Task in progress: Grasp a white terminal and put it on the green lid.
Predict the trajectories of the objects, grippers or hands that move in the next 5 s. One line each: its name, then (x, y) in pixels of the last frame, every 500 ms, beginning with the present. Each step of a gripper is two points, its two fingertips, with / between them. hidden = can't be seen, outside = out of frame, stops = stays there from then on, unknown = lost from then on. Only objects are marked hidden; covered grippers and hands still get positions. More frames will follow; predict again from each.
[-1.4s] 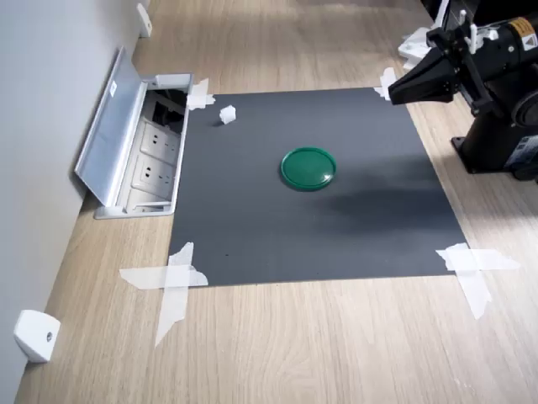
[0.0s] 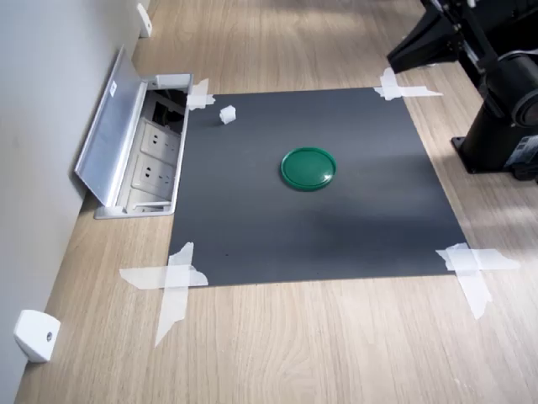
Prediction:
black robot gripper: (389, 61)/(392, 66) (329, 44)/(332, 48) (283, 11)/(288, 14) (245, 7)/(250, 10) (203, 22)/(228, 45) (203, 67)/(224, 87) (197, 81)/(221, 100) (200, 67)/(226, 87) (214, 96)/(239, 114) (216, 109)/(239, 126) (223, 115)/(234, 123)

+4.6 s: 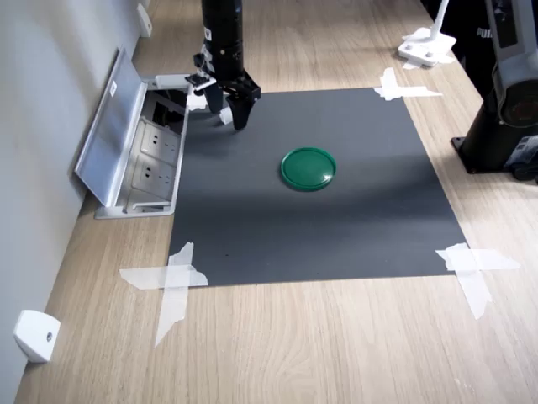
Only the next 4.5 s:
white terminal: (228, 114) (228, 115) (204, 57) (240, 91) (275, 125) (310, 158) stops
black robot gripper: (216, 112)/(240, 128) (225, 115)/(233, 121) (203, 57)/(212, 65) (235, 91)/(248, 99) (268, 125)/(285, 134) (301, 158)/(321, 168) outside outside outside (402, 45)/(404, 51)

